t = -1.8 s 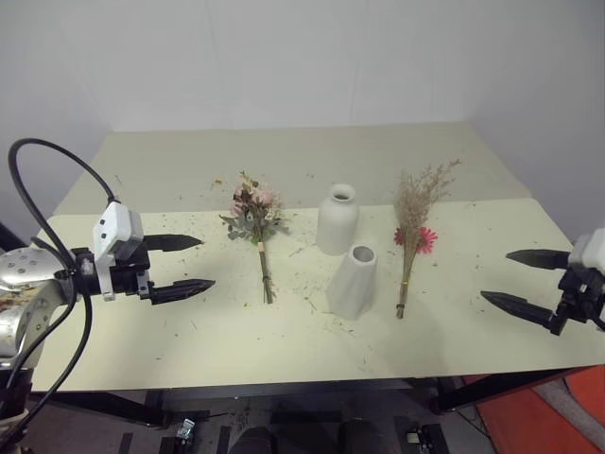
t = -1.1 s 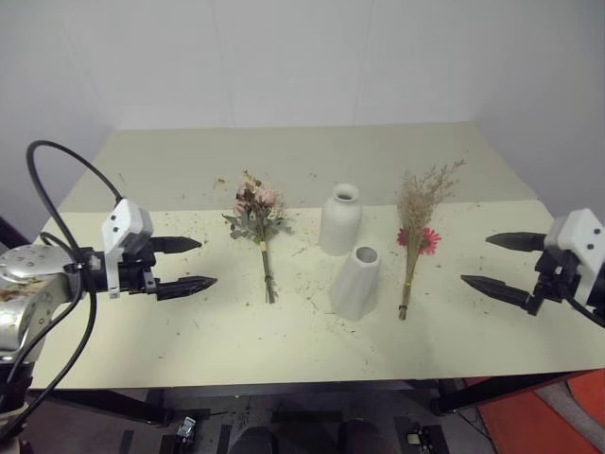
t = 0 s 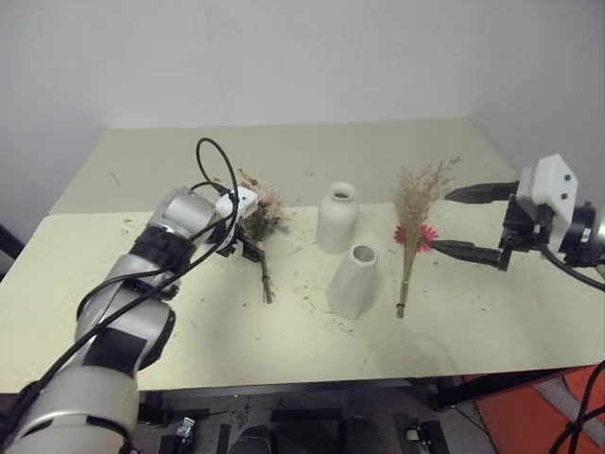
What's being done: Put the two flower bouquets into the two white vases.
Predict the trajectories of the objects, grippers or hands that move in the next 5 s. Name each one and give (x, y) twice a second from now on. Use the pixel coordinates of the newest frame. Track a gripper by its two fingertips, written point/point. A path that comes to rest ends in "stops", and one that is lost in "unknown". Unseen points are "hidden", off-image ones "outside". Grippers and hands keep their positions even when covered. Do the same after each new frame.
pink rose bouquet: (258, 225) (261, 221) (260, 217) (261, 217) (262, 217) (264, 215) (265, 198) (286, 108) (331, 46) (361, 53) (367, 64)
left gripper: (255, 245)/(263, 259) (260, 244)/(268, 252) (260, 240)/(267, 246) (261, 234)/(269, 239) (262, 230)/(271, 233) (261, 234)/(269, 236) (259, 225)/(265, 227) (288, 151)/(293, 153) (339, 98)/(344, 100) (364, 110)/(369, 112) (366, 123)/(372, 124)
right gripper: (444, 197)/(427, 243) (442, 198)/(429, 246) (440, 202)/(428, 249) (438, 205)/(426, 251) (437, 207)/(425, 253) (438, 207)/(425, 252) (437, 210)/(423, 255) (440, 213)/(424, 256) (446, 216)/(427, 258) stops

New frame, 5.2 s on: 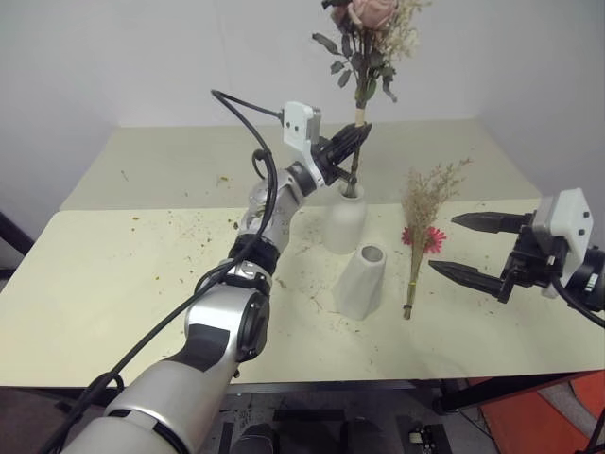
pink rose bouquet: (367, 65) (374, 95) (382, 134) (380, 134) (372, 133) stops
dried grass bouquet with red flowers: (417, 227) (417, 227) (417, 227) (417, 227) (416, 227) (427, 213) (504, 152) (479, 101) (402, 87) (393, 109) (382, 130)
left gripper: (366, 123)/(372, 125) (362, 147)/(374, 154) (315, 173)/(339, 197) (286, 194)/(289, 237) (267, 213)/(252, 268) (264, 220)/(249, 276) (266, 220)/(251, 275) (268, 225)/(252, 276) stops
right gripper: (451, 219)/(428, 262) (451, 219)/(427, 262) (448, 216)/(424, 257) (436, 226)/(415, 246) (404, 260)/(401, 268) (412, 255)/(408, 261) (473, 211)/(469, 215) (441, 171)/(436, 175) (367, 164)/(362, 167) (375, 188)/(366, 197) (386, 210)/(371, 226)

